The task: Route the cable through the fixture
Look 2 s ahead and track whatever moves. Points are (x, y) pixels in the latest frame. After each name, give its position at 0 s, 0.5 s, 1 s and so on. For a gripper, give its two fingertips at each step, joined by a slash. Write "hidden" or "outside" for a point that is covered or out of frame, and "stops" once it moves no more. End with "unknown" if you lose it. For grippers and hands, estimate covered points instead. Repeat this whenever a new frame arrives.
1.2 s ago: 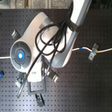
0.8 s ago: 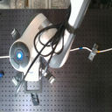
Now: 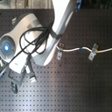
robot's right gripper: (31, 52)/(31, 51) (28, 50)/(29, 49) (29, 53)/(29, 53) (28, 51)/(29, 51) (28, 48)/(29, 48)

